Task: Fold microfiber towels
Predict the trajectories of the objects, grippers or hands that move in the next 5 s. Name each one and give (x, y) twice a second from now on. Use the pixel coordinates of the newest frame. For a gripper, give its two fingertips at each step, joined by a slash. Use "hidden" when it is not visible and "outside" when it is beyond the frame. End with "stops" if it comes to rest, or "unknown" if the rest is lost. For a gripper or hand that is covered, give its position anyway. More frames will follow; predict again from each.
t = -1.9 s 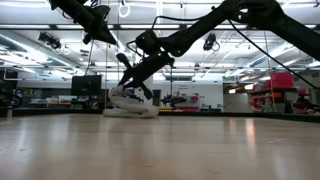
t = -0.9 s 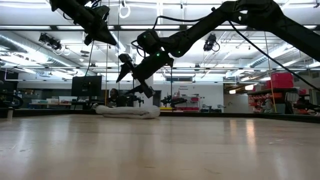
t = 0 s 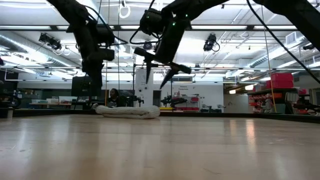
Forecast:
white waffle microfiber towel: (129, 112) (129, 112) (129, 112) (129, 112) (126, 112) (131, 113) (138, 113) stops
robot's left gripper: (101, 87)/(101, 87) (103, 99)/(103, 99) (104, 107)/(104, 106) (103, 111)/(103, 111) (106, 110)/(106, 110) (106, 110)/(106, 110) (108, 109)/(108, 109) (108, 113)/(108, 113) (110, 112)/(110, 112) (106, 116)/(107, 116) (106, 117)/(106, 117)
robot's right gripper: (147, 84)/(160, 89) (142, 98)/(156, 105) (150, 103)/(161, 111) (150, 103)/(161, 111) (142, 108)/(151, 118) (148, 111)/(159, 119) (166, 106)/(179, 112) (163, 108)/(177, 115) (155, 113)/(167, 120) (150, 105)/(163, 113) (156, 118)/(170, 125)

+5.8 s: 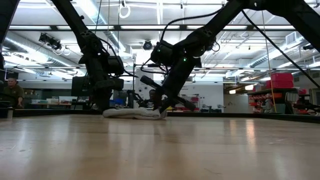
white waffle microfiber towel: (135, 114) (137, 112) (135, 110) (141, 111) (147, 111) (144, 110) (146, 109) (166, 109) (173, 109) (168, 107) (161, 107)
robot's left gripper: (108, 116)/(108, 116) (109, 116)/(109, 116) (110, 117)/(110, 117) (110, 116)/(110, 116) (141, 88)/(141, 88) (148, 101)/(148, 101) (148, 111)/(148, 111) (150, 109)/(150, 109) (154, 106)/(154, 106) (158, 108)/(158, 108) (160, 110)/(160, 110)
robot's right gripper: (152, 118)/(154, 119) (151, 108)/(152, 109) (141, 96)/(142, 97) (159, 102)/(160, 102) (171, 106)/(172, 106) (167, 103)/(168, 103) (161, 99)/(162, 100) (182, 99)/(183, 99) (190, 91)/(191, 92) (183, 91)/(184, 92) (166, 92)/(166, 93)

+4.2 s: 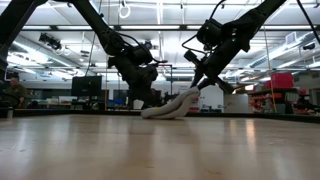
white waffle microfiber towel: (172, 108) (165, 107) (158, 107) (156, 106) (155, 105) (153, 106) (154, 106) (159, 107) (158, 107) (161, 106) (165, 105)
robot's left gripper: (156, 105)/(156, 105) (158, 111)/(158, 111) (160, 110)/(160, 110) (160, 106)/(160, 106) (162, 88)/(162, 88) (163, 84)/(163, 84) (146, 86)/(146, 86) (146, 91)/(146, 91) (149, 102)/(149, 102) (167, 111)/(167, 111) (172, 107)/(172, 107)
robot's right gripper: (188, 92)/(189, 93) (175, 91)/(176, 92) (161, 93)/(161, 94) (161, 98)/(161, 99) (163, 101)/(164, 102) (162, 96)/(162, 97) (169, 94)/(170, 94) (176, 97)/(177, 98) (174, 95)/(174, 96) (168, 88)/(169, 89) (168, 88)/(169, 89)

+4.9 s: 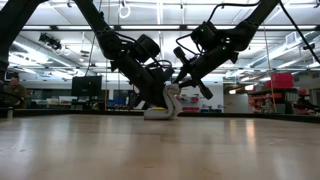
white waffle microfiber towel: (166, 105) (163, 103) (163, 105) (196, 108) (204, 109) (191, 110) (204, 108) (197, 109) (192, 106) (183, 104) (163, 102)
robot's left gripper: (172, 108)/(172, 108) (171, 101)/(172, 101) (165, 79)/(166, 78) (146, 70)/(146, 70) (144, 64)/(144, 64) (144, 64)/(144, 64) (144, 65)/(144, 64) (144, 65)/(144, 65) (143, 67)/(143, 67) (142, 69)/(142, 69) (142, 71)/(142, 70)
robot's right gripper: (169, 88)/(169, 89) (173, 93)/(173, 94) (177, 98)/(178, 99) (203, 91)/(204, 91) (208, 85)/(209, 85) (200, 103)/(201, 103) (222, 94)/(223, 94) (203, 103)/(204, 104) (207, 97)/(208, 98) (191, 80)/(191, 81) (167, 84)/(167, 85)

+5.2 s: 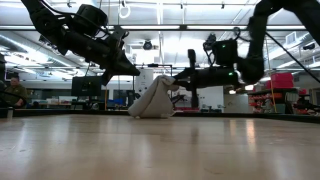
white waffle microfiber towel: (154, 100) (174, 105) (190, 110) (191, 110) (182, 107) (176, 105) (176, 105) (175, 107) (174, 102) stops
robot's left gripper: (140, 74)/(140, 74) (133, 80)/(133, 80) (140, 106)/(140, 106) (156, 118)/(156, 118) (158, 121)/(158, 121) (160, 122)/(160, 122) (170, 118)/(170, 118) (162, 120)/(162, 120) (161, 120)/(161, 120) (161, 120)/(162, 120) (157, 122)/(158, 121)
robot's right gripper: (167, 81)/(167, 82) (212, 97)/(212, 98) (217, 98)/(218, 100) (217, 98)/(218, 100) (190, 85)/(191, 87) (172, 91)/(173, 92) (168, 84)/(172, 91) (167, 81)/(175, 98) (166, 77)/(167, 79) (160, 61)/(166, 78) (162, 51)/(167, 71)

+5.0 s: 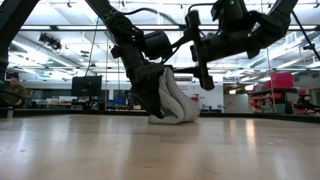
white waffle microfiber towel: (174, 102) (174, 105) (175, 105) (175, 109) (172, 110) stops
robot's left gripper: (157, 122)/(158, 121) (156, 122)/(158, 119) (159, 121)/(162, 118) (155, 114)/(157, 110) (135, 49)/(136, 44) (90, 5)/outside (57, 17)/(57, 10) (39, 22)/(38, 15) (48, 31)/(46, 26) (54, 26)/(53, 20) (57, 33)/(57, 28)
robot's right gripper: (162, 51)/(167, 71) (185, 70)/(191, 83) (180, 80)/(181, 81) (170, 111)/(170, 111) (162, 99)/(163, 100) outside outside outside outside (263, 21)/(256, 30) (269, 44)/(258, 54)

